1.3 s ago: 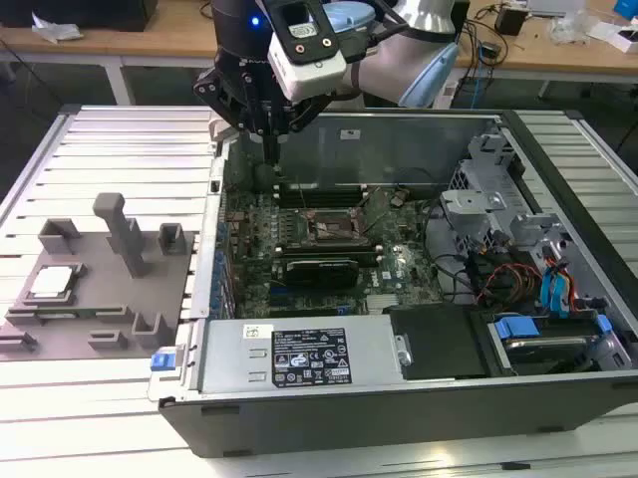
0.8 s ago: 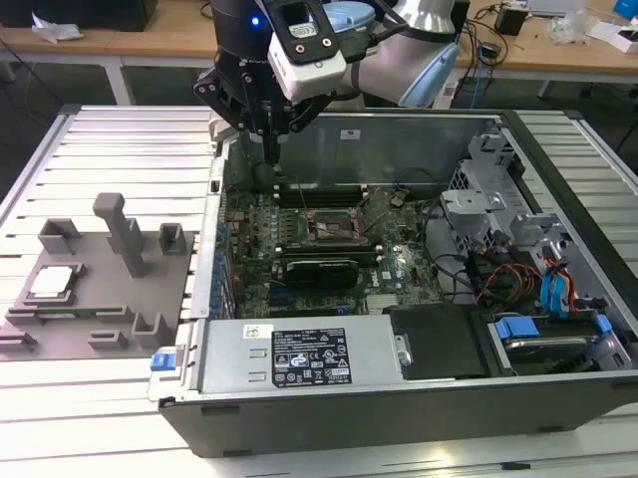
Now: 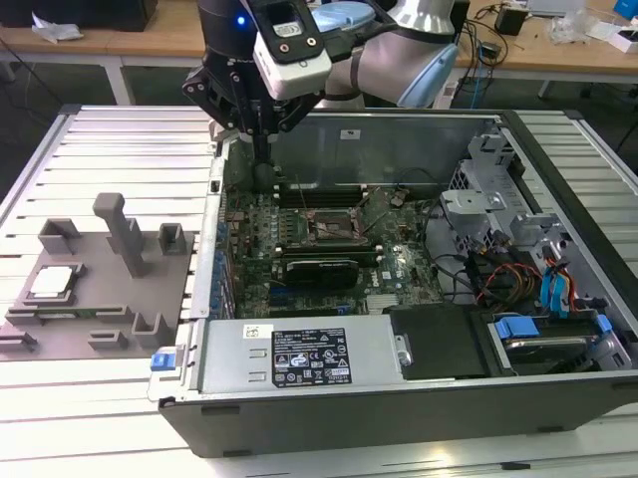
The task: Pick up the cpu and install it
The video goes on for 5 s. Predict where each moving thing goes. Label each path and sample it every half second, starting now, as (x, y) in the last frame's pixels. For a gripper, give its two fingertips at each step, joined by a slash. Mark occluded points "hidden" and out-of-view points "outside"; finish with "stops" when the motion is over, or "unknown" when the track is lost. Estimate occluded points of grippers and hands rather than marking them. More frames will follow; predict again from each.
gripper: (264, 182)/(264, 182) (258, 182)/(257, 182) (251, 182)/(250, 182) (242, 182)/(241, 182) (234, 182)/(233, 182) (226, 182)/(226, 182) (218, 182)/(218, 182) (210, 182)/(209, 182) (201, 183)/(200, 183) (191, 183)/(190, 183) (180, 183)/(179, 183)

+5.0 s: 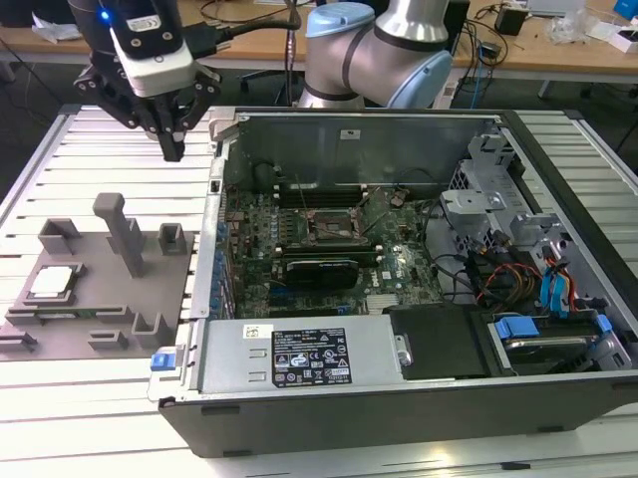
gripper: (180, 183)/(179, 183) (169, 184)/(168, 184) (158, 184)/(158, 184) (148, 184)/(147, 184) (133, 185)/(133, 185) (121, 185)/(120, 185) (108, 186)/(107, 186) (94, 193)/(94, 193) (90, 197)/(89, 197) (87, 204)/(86, 204) (84, 211)/(83, 211)

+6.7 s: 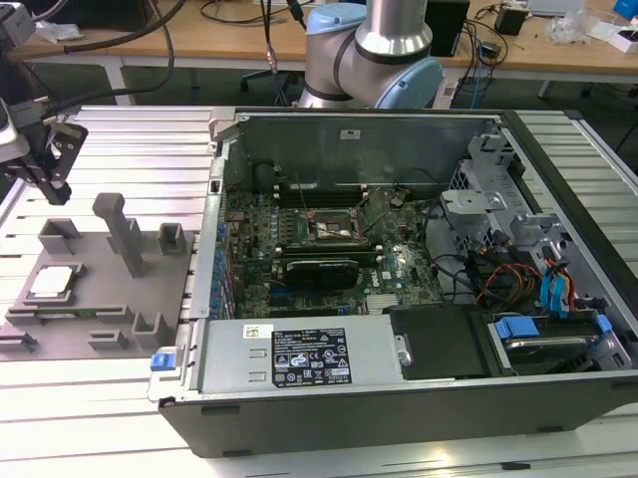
gripper: (70, 226)/(70, 226) (67, 229)/(67, 229) (67, 230)/(67, 230) (67, 230)/(67, 230) (67, 230)/(67, 230) (67, 230)/(67, 230) (67, 235)/(67, 235) (63, 239)/(63, 239) (60, 243)/(60, 243) (61, 248)/(60, 248) (62, 254)/(61, 254)

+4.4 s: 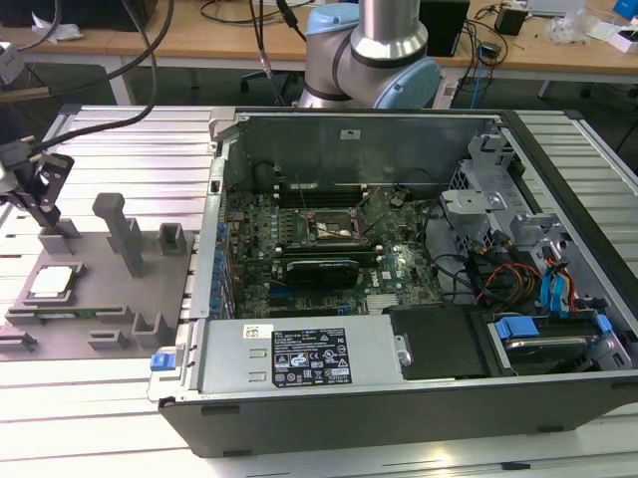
gripper: (60, 246)/(60, 246) (62, 253)/(61, 253) (59, 259)/(59, 259) (57, 264)/(56, 264) (56, 267)/(55, 267) (55, 272)/(54, 272) (55, 276)/(55, 276) (53, 279)/(53, 279) (53, 281)/(53, 281) (54, 292)/(53, 292) (60, 297)/(59, 297)

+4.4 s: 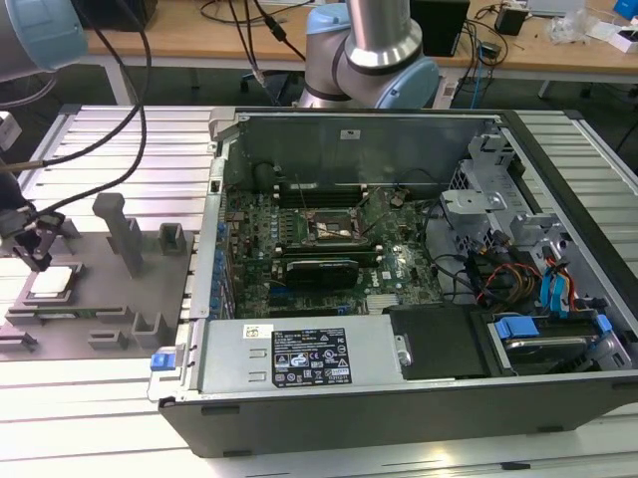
gripper: (53, 290)/(52, 290) (59, 297)/(58, 297) (62, 300)/(61, 300) (60, 301)/(59, 301) (60, 301)/(59, 301) (66, 301)/(53, 301) (76, 299)/(41, 300) (79, 299)/(37, 300) (82, 299)/(40, 300) stops

